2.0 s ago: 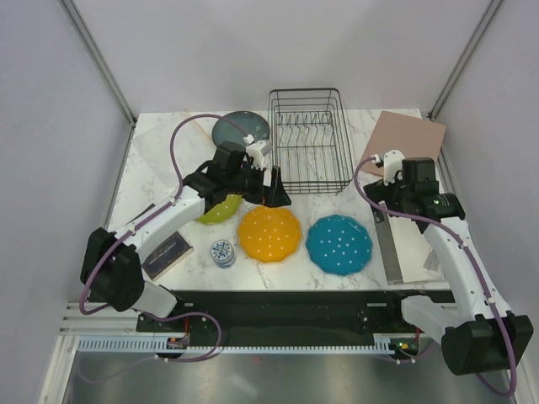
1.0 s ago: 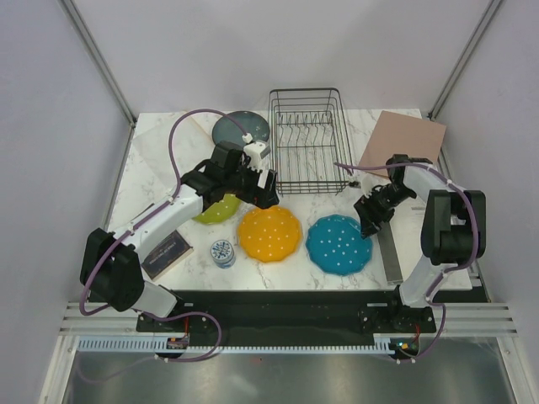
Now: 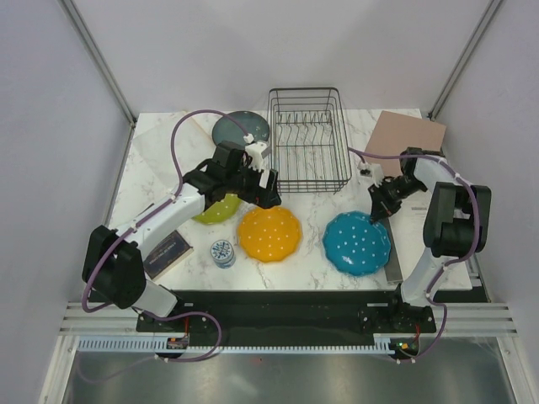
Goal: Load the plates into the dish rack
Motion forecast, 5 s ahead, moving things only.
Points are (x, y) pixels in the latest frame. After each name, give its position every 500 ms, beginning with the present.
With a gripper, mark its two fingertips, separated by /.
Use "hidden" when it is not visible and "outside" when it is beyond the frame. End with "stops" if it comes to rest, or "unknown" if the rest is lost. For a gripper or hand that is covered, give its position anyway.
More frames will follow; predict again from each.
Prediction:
blue dotted plate: (357, 243) (352, 207) (341, 185) (335, 183) (332, 191) (332, 195) (328, 192) (328, 171) (334, 120) (337, 90) hidden
robot's left gripper: (259, 192)/(280, 201) (270, 182)/(289, 191) (293, 174)/(308, 180) (307, 179)/(314, 181) (307, 184)/(309, 184) (308, 186)/(310, 187) (305, 184)/(306, 185) (283, 158)/(293, 159) (249, 133)/(261, 135) (246, 153)/(258, 155) (246, 157)/(257, 159)
robot's right gripper: (370, 222)/(370, 222) (370, 182)/(370, 182) (358, 164)/(358, 164) (352, 161)/(352, 161) (347, 171)/(352, 167) (345, 179)/(348, 176) (343, 186)/(344, 185) (343, 164)/(345, 163) (353, 111)/(357, 110) (349, 88)/(355, 88) (352, 93)/(358, 92)

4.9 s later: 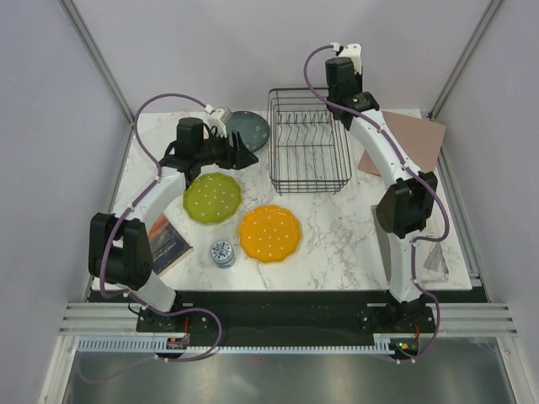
blue dotted plate: hidden hidden (331, 106) (329, 115) stops
orange dotted plate: (269, 233) (269, 233) (269, 233) (269, 233) (269, 233) (269, 233) (270, 233) (279, 232) (289, 231) stops
robot's left gripper: (246, 157)/(257, 159) (244, 158)/(256, 159) (242, 157)/(254, 159) (241, 160)/(253, 162) (234, 173)/(248, 172) (233, 194)/(247, 189) (234, 215)/(245, 210) (238, 228)/(250, 223) (256, 228)/(267, 226) (264, 229)/(264, 229) (266, 230)/(266, 230)
robot's right gripper: (352, 92)/(358, 92) (343, 101)/(348, 101) (335, 108)/(340, 108) (322, 116)/(338, 115) (312, 130)/(336, 123) (291, 215)/(296, 210) (283, 230)/(286, 227) (301, 229)/(304, 226) (304, 230)/(313, 222) (321, 223)/(331, 222) (315, 224)/(322, 224)

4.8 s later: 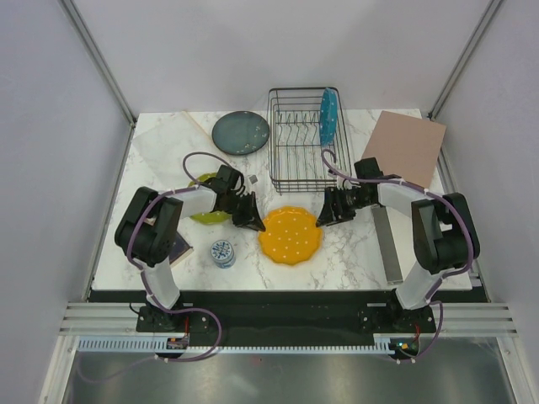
orange dotted plate: (290, 235) (292, 233) (293, 231) (307, 244) (296, 159) (295, 107) (305, 90) (320, 95) stops
robot's left gripper: (265, 229)/(265, 229) (267, 228)/(267, 228) (268, 223)/(268, 223) (264, 204)/(270, 204) (242, 183)/(250, 185) (240, 182)/(248, 184) (240, 183)/(248, 185) (240, 188)/(248, 190) stops
robot's right gripper: (316, 226)/(325, 225) (312, 225)/(319, 224) (314, 226)/(317, 225) (322, 228)/(325, 227) (314, 144)/(317, 142) (324, 90)/(329, 90) (316, 83)/(321, 83) (327, 82)/(331, 82) (328, 88)/(331, 87) (327, 83)/(330, 83) (326, 78)/(329, 77)

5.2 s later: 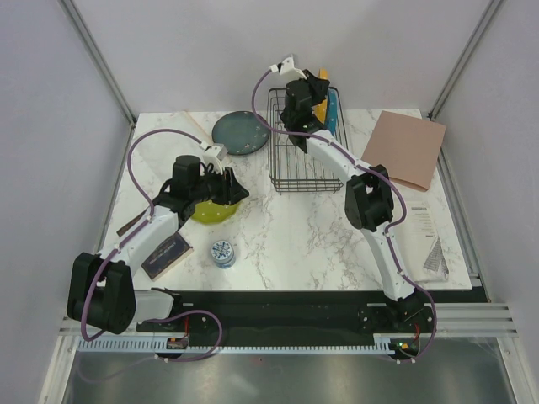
orange dotted plate: (319, 99) (320, 99) (319, 102) (314, 111) (315, 102) (317, 99) (319, 97) (320, 98) (320, 100) stops
robot's right gripper: (325, 80)/(327, 79) (325, 77)/(328, 76) (323, 82)/(325, 80) (319, 93)/(320, 93) (320, 79)/(320, 79) (319, 76)/(320, 75) (320, 74)/(320, 73) (324, 72)/(324, 72) (322, 77)/(322, 77) (319, 82)/(319, 81) (320, 83)/(320, 82)

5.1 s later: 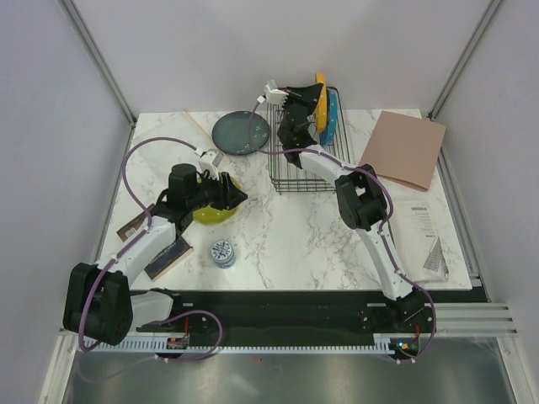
orange dotted plate: (319, 103) (318, 119) stops
green dotted plate: (212, 198) (212, 198) (212, 198) (212, 198) (212, 198) (212, 198) (213, 198) (215, 199) (216, 199) (219, 188) (219, 184)
robot's left gripper: (238, 193)/(246, 195) (239, 193)/(247, 195) (239, 193)/(247, 195) (216, 173)/(234, 176) (186, 192)/(203, 189) (180, 198)/(196, 194) (181, 202)/(196, 198) (188, 200)/(188, 200) (192, 194)/(192, 194) (192, 179)/(192, 179) (192, 176)/(192, 176)
robot's right gripper: (321, 83)/(321, 83) (321, 98)/(322, 97) (322, 104)/(326, 92) (283, 112)/(298, 93) (264, 149)/(285, 128) (268, 171)/(288, 152) (267, 174)/(287, 155) (273, 175)/(291, 161) (258, 173)/(269, 161) (240, 181)/(250, 171) (238, 181)/(247, 173)

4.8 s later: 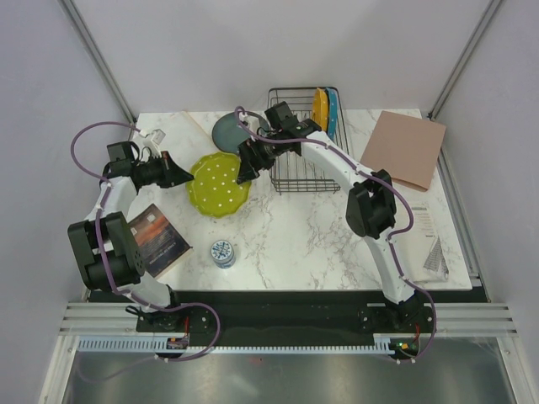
green dotted plate: (219, 184) (219, 184) (227, 182) (271, 100) (292, 79) (300, 86) (299, 103) (301, 109) (303, 115) (311, 116) (312, 116)
robot's left gripper: (192, 177)/(192, 177) (192, 175)/(192, 175) (187, 176)/(192, 176) (161, 162)/(184, 161) (169, 164)/(192, 162) (169, 165)/(192, 162) (170, 168)/(193, 165) (172, 170)/(194, 167) (175, 175)/(196, 170) (182, 167)/(200, 158) (200, 147)/(209, 140)
robot's right gripper: (238, 183)/(248, 173) (236, 181)/(241, 177) (243, 179)/(245, 177) (288, 102)/(294, 99) (301, 78)/(307, 75) (313, 89)/(318, 87) (310, 107)/(315, 105) (311, 113)/(316, 112) (303, 120)/(312, 118) (278, 105)/(295, 100) (266, 140)/(283, 128)

